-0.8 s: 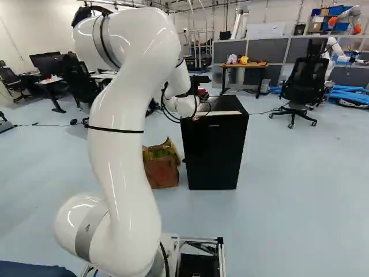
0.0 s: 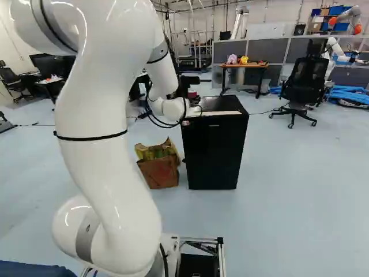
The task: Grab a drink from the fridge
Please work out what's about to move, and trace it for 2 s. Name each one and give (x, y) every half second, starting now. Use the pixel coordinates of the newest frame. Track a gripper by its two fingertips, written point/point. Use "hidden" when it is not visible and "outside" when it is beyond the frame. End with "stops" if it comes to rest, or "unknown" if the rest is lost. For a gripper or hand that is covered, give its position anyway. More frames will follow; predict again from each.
red drink can: (193, 98) (183, 104) (176, 114) (172, 124) (169, 129)
robot gripper: (188, 97)/(198, 98) (178, 104)/(190, 105) (170, 114)/(182, 115) (165, 123)/(178, 124) (162, 128)/(176, 129)

